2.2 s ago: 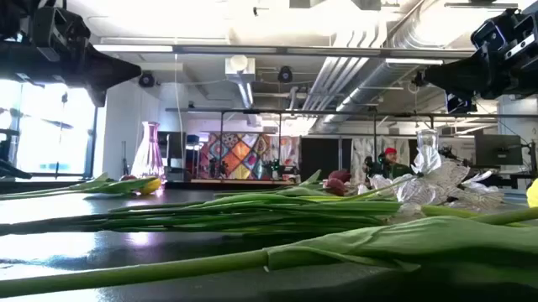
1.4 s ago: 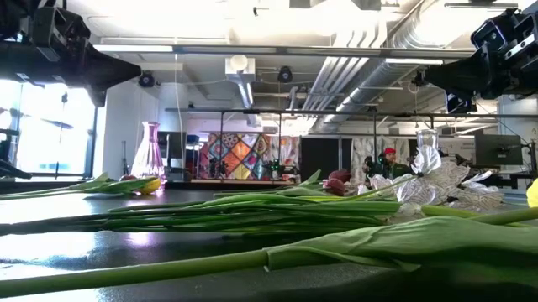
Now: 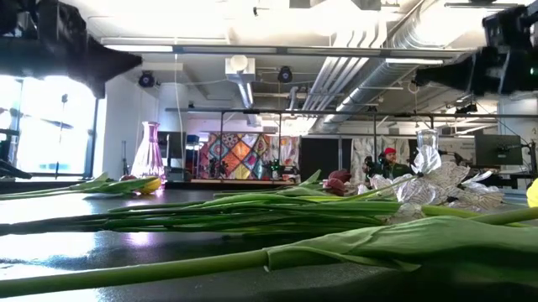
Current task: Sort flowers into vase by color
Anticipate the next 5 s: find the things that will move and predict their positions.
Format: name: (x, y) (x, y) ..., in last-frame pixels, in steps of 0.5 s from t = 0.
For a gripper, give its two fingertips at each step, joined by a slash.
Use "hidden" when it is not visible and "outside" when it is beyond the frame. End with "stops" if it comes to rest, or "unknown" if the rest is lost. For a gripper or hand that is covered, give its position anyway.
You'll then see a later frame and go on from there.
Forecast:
yellow tulip: (105, 187) (105, 187) (105, 187) (105, 187) (105, 187) (105, 187) (105, 187) (105, 187) (127, 141) (149, 95) (171, 49)
left gripper: (141, 62)/(141, 59) (141, 54)/(141, 50) (144, 46)/(144, 43) (163, 43)/(163, 39) (174, 60)/(177, 53) (149, 126)/(159, 122) (94, 186)/(106, 186) (82, 190)/(97, 197) (112, 140)/(124, 144) (142, 91)/(150, 91) (172, 42)/(177, 38)
right gripper: (416, 74)/(416, 77) (421, 73)/(421, 77) (422, 67)/(422, 71) (407, 42)/(408, 46) (370, 70)/(368, 81) (320, 72)/(329, 89) (317, 73)/(328, 91) (317, 70)/(329, 91) (316, 69)/(327, 88) (314, 67)/(325, 86) (313, 65)/(324, 84)

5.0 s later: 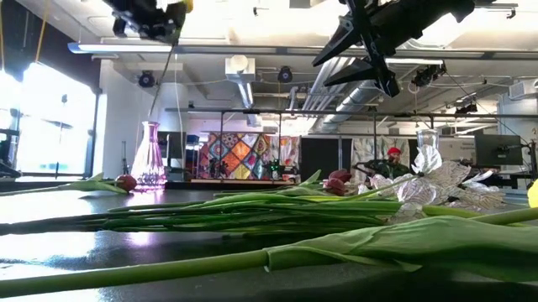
yellow tulip: (171, 49) (168, 59) (164, 72) (161, 89) (164, 95) stops
white flower spray with long green leaves: (307, 208) (307, 208) (307, 208) (307, 208) (307, 208) (307, 208) (307, 208) (307, 208) (307, 208) (301, 208) (294, 209)
left gripper: (172, 42)/(177, 38) (169, 52)/(174, 48) (164, 64)/(169, 59) (158, 81)/(168, 76) (157, 55)/(166, 43) (161, 24)/(163, 15) (159, 28)/(155, 16) (154, 46)/(145, 22) (161, 62)/(156, 41) (189, 51)/(186, 30) (222, 34)/(221, 11)
right gripper: (313, 65)/(324, 84) (314, 69)/(325, 87) (316, 76)/(328, 93) (316, 76)/(327, 94) (354, 94)/(375, 110) outside outside outside outside outside outside

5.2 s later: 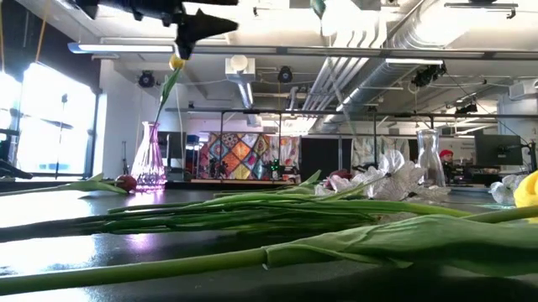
yellow tulip: (166, 96) (166, 96) (166, 96) (166, 96) (165, 96) (162, 96) (151, 97) stops
yellow tulip: (325, 49) (284, 37) (272, 40) (227, 33) (162, 39) (158, 51) (159, 63) (158, 83) (162, 90) stops
left gripper: (238, 26)/(238, 2) (271, 20)/(267, 0) (276, 5)/(275, 0) (231, 7)/(232, 6) (166, 29)/(170, 25) (161, 44)/(166, 40) (165, 54)/(170, 50) (168, 70)/(174, 66) (164, 56)/(180, 46) (172, 25)/(182, 8) outside
right gripper: outside outside outside outside (317, 12)/(325, 19) (313, 21)/(320, 29) (330, 37)/(338, 43) (377, 61)/(384, 64) (449, 88)/(458, 91) (512, 133)/(523, 138) (503, 132)/(515, 140)

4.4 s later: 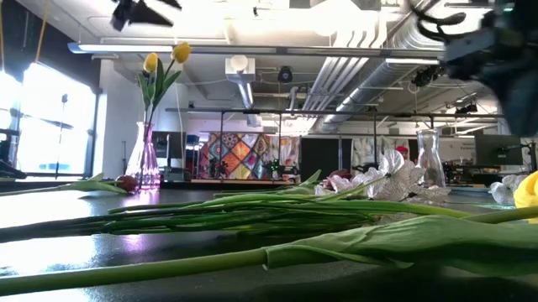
yellow tulip: (360, 245) (360, 245) (360, 245) (358, 245) (356, 245) (344, 247) (367, 152) (394, 77) (404, 81) (387, 129) (370, 178)
left gripper: (172, 25)/(182, 8) outside outside outside (309, 254)/(319, 237) (282, 262)/(293, 246) (355, 157)/(363, 144) (416, 77)/(421, 65) outside outside (310, 180)/(319, 174)
right gripper: (514, 134)/(525, 138) (507, 129)/(519, 138) (492, 141)/(501, 146) (493, 108)/(502, 120) (493, 75)/(503, 95) (492, 72)/(502, 91) (496, 72)/(506, 91) (492, 64)/(502, 81) (470, 49)/(482, 63) (444, 53)/(453, 66) (418, 56)/(424, 68)

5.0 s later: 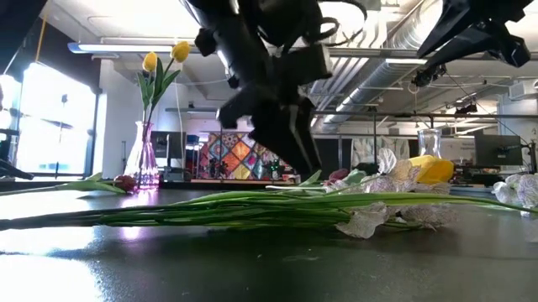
yellow tulip: (161, 90) (161, 90) (161, 90) (161, 90) (161, 90) (157, 89) (151, 86) (146, 83) stops
yellow tulip: (370, 178) (379, 162) (388, 147) (388, 95) (312, 23) (225, 9) (201, 13) (203, 14) (209, 16) (218, 17) (226, 20)
white flower spray with long green leaves: (288, 206) (297, 206) (307, 206) (313, 206) stops
left gripper: (310, 180)/(319, 174) (322, 169)/(329, 164) (333, 158)/(339, 153) (342, 101)/(346, 96) (304, 20)/(307, 18) (235, 0)/(238, 0) (211, 0)/(215, 0) (220, 0)/(224, 0) (233, 0)/(236, 0) (249, 0)/(250, 0) (258, 6)/(258, 1)

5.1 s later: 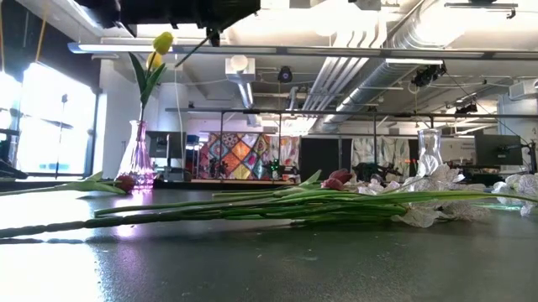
yellow tulip: (146, 83) (146, 83) (146, 83) (146, 83) (146, 83) (143, 82) (144, 82) (147, 83) (155, 89) stops
yellow tulip: (229, 21) (262, 19) (235, 31) (236, 31) (220, 28) (177, 23) (162, 21) (160, 18) (154, 23) (146, 34) (143, 44)
left gripper: (260, 8)/(260, 1) (261, 22)/(261, 3) (260, 35)/(257, 13) (255, 30)/(254, 22) (247, 20)/(246, 14) outside outside outside outside (141, 13)/(146, 9) (143, 24)/(148, 20)
right gripper: outside outside (273, 0)/(277, 0) (276, 0)/(282, 0) outside (316, 0)/(319, 3) (316, 4)/(318, 6) (316, 8)/(318, 10) (318, 11)/(320, 14) stops

